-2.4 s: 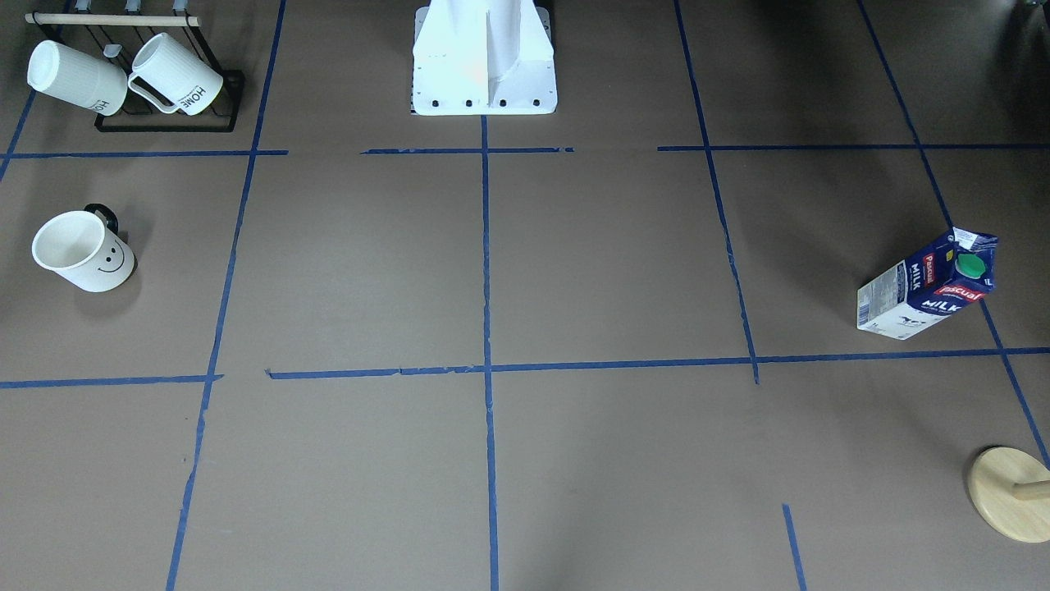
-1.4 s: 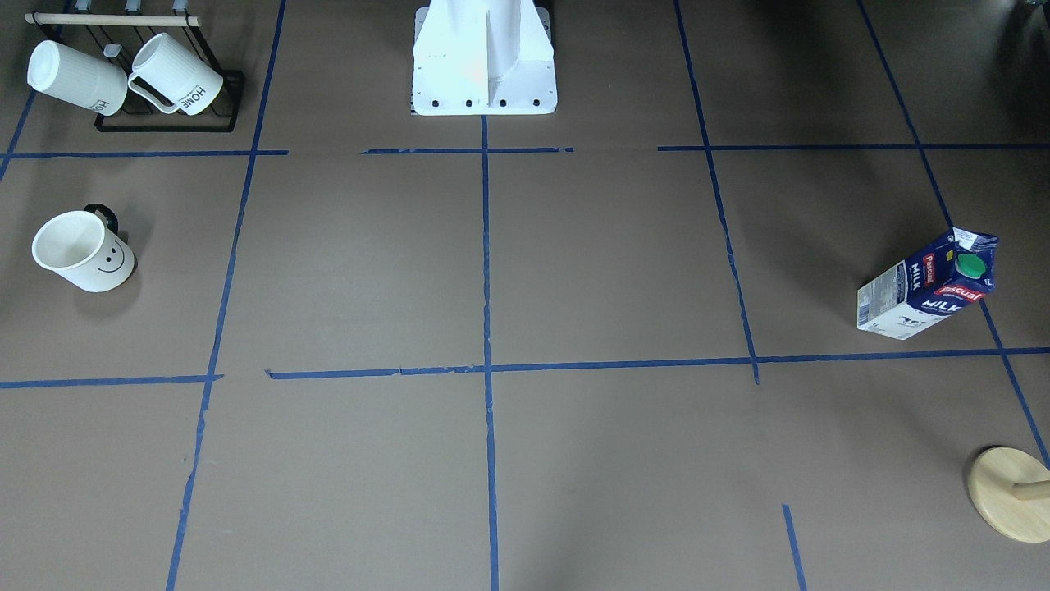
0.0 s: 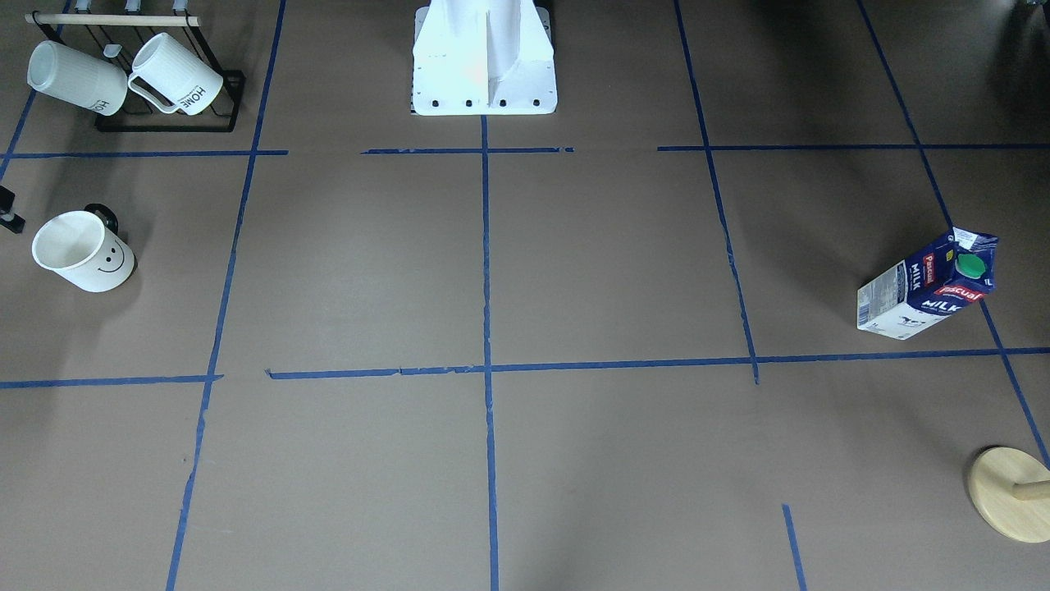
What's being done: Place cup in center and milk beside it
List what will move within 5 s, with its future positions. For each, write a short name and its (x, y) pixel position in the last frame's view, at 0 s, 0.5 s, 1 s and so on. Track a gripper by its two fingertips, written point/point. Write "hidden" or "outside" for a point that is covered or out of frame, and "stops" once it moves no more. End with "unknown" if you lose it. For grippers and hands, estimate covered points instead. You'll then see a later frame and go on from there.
white smiley mug with black handle: (85, 250) (85, 250) (146, 250) (245, 252) (339, 255) (386, 278) (432, 301) (462, 317) stops
robot's left gripper: outside outside outside outside outside outside outside outside outside outside/(1048, 156) (1033, 218)/(966, 200)
robot's right gripper: (19, 229)/outside (68, 254)/(9, 263) (81, 262)/(46, 268) (135, 261)/(131, 262) (319, 258)/(315, 259) (417, 310)/(413, 310) (431, 314)/(427, 315) (431, 314)/(425, 315) (435, 300)/(390, 305) (265, 276)/(200, 283) (116, 243)/(49, 255)

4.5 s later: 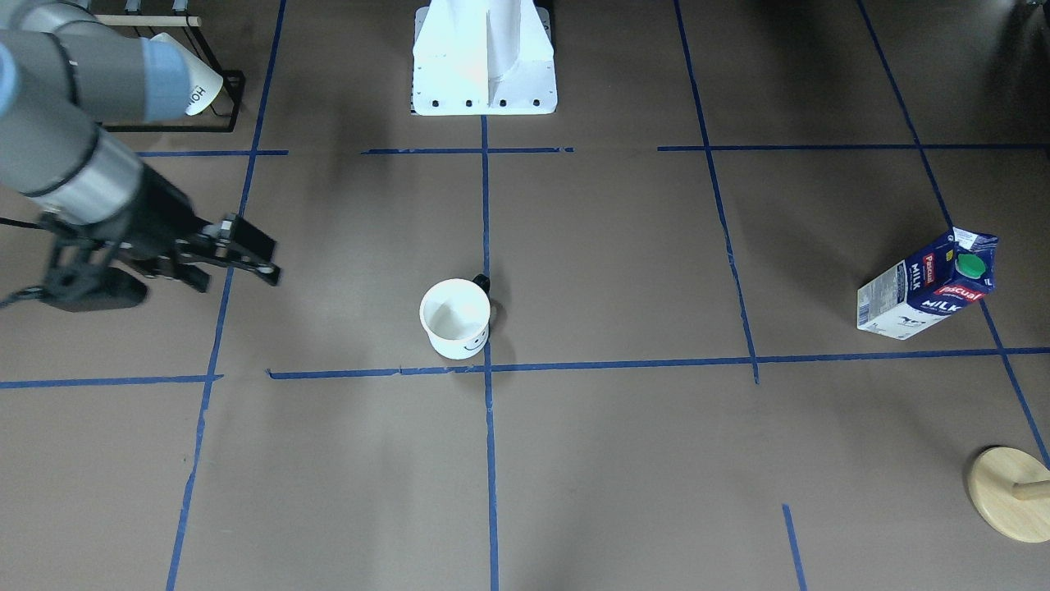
blue and white milk carton: (927, 287) (927, 287) (927, 287) (927, 287) (927, 287) (928, 289) (857, 282) (691, 263) (609, 277) (533, 289) (525, 287)
robot's left gripper: outside (1040, 213)/(972, 195) (1013, 254)/(947, 237) (1002, 272)/(936, 256) (989, 281)/(925, 265) (979, 280)/(935, 270) (953, 260)/(923, 254) (732, 239)/(703, 240) (591, 279)/(562, 283) (551, 282)/(523, 286) (542, 283)/(514, 286)
robot's right gripper: (281, 279)/(215, 285) (122, 244)/(56, 256) (99, 238)/(32, 251) (96, 238)/(29, 250) (95, 239)/(28, 250) (96, 239)/(29, 250) (97, 238)/(30, 250) (97, 238)/(30, 250) (100, 238)/(33, 249) (107, 237)/(40, 249) (111, 236)/(45, 248)

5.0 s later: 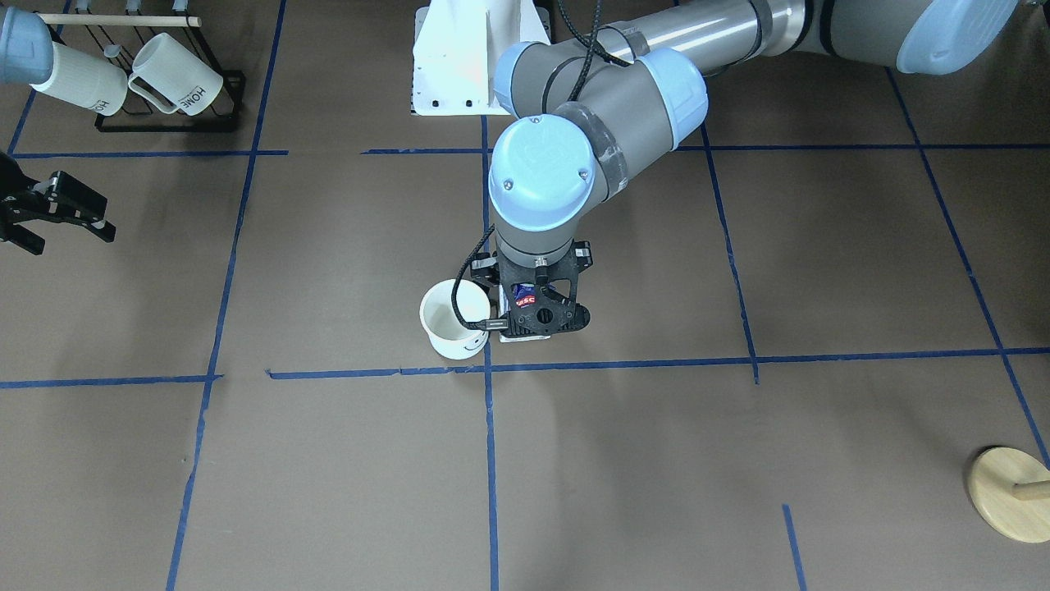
robot's left gripper: (542, 283)/(514, 286) (540, 284)/(512, 287) (556, 276)/(494, 282) (594, 239)/(519, 241) (780, 242)/(704, 232) (1045, 248)/(966, 228) outside outside outside outside outside
robot's right gripper: (111, 236)/(45, 248) (113, 236)/(47, 248) (115, 236)/(49, 248) (115, 237)/(48, 250) (46, 239)/outside outside outside outside outside outside outside

